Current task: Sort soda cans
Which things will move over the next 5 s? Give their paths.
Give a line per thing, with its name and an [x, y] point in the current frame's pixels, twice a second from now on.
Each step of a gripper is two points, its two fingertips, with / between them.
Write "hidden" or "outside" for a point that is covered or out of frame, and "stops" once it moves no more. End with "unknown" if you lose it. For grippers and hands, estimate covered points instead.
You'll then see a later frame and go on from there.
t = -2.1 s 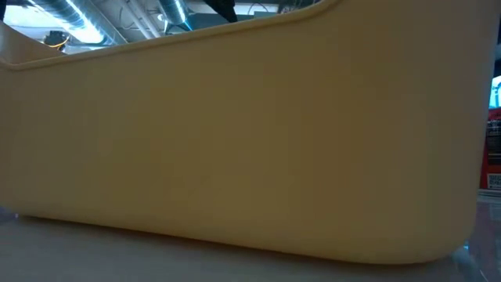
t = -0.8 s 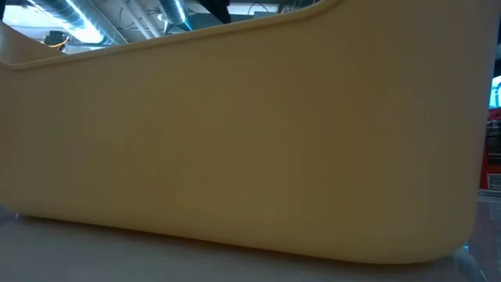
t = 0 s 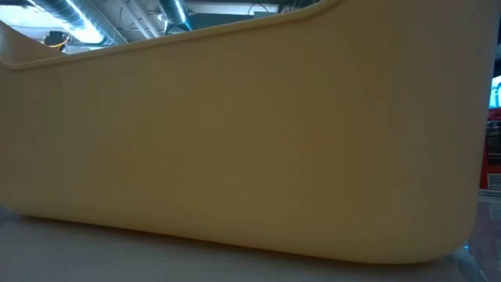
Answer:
blue soda can: hidden [270, 8] [276, 17] hidden hidden hidden hidden hidden hidden hidden hidden
left gripper: outside [125, 28]/[132, 27] [128, 55]/[138, 53] [138, 81]/[156, 77] [143, 94]/[159, 91] [145, 102]/[161, 99] stops
right gripper: outside outside outside [286, 52]/[321, 56] [286, 74]/[321, 78] [288, 87]/[324, 91] [301, 90]/[337, 94] [310, 92]/[345, 96] [318, 93]/[353, 97] [321, 94]/[356, 98] [309, 87]/[344, 91]

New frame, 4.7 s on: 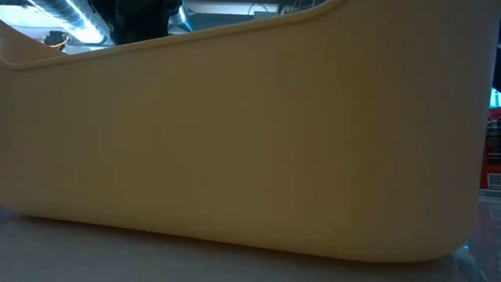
yellow plastic basket: [246, 129] [246, 129] [246, 129] [215, 122] [176, 113] [142, 110] [129, 110] [129, 110] [123, 114] [112, 120] [106, 118]
left gripper: [146, 103]/[161, 100] [146, 102]/[161, 99] [143, 72]/[183, 37] outside outside outside outside outside outside outside outside
right gripper: [321, 94]/[356, 98] [301, 82]/[337, 86] [285, 56]/[317, 60] [285, 51]/[312, 55] [288, 51]/[310, 55] [298, 46]/[310, 46] [320, 27]/[326, 27] outside outside [254, 59]/[270, 67] [239, 78]/[258, 85]

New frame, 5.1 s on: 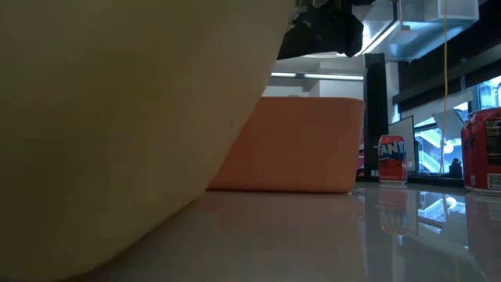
yellow plastic basket: [106, 118] [114, 129] [114, 129] [114, 129] [114, 129] [114, 129] [112, 129] [112, 129] [113, 129] [119, 128] [124, 128]
right gripper: [235, 82]/[254, 90] [287, 120]/[312, 134] [294, 97]/[315, 116] [295, 100]/[316, 118] [295, 103]/[317, 120] [294, 103]/[318, 120] [320, 85]/[334, 97] [310, 99]/[320, 102] [295, 117]/[302, 112] [293, 118]/[300, 113] [291, 119]/[298, 114]

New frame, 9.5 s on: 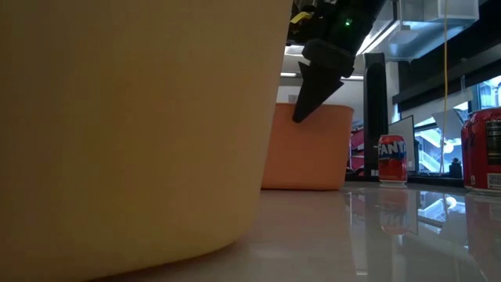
right gripper: [296, 121]/[302, 117] [298, 123]/[304, 118] [300, 124]/[306, 118] [306, 121]/[312, 116] [331, 105]/[338, 100] [355, 89]/[363, 85] [368, 86]/[378, 82] [366, 102]/[380, 100] [374, 128]/[391, 124] [377, 147]/[397, 140] [378, 151]/[398, 146]

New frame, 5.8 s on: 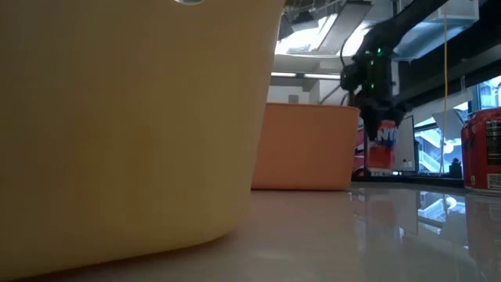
yellow plastic basket: [121, 121] [121, 121] [121, 121] [121, 121] [121, 121] [121, 121] [141, 125] [202, 122] [272, 114] [275, 114] [279, 114]
orange Fanta can: [381, 146] [369, 95] hidden hidden [190, 2] [190, 10] [245, 36] [286, 55] hidden hidden hidden
right gripper: [372, 141]/[393, 137] [361, 88]/[382, 91] outside outside outside outside outside outside outside outside outside

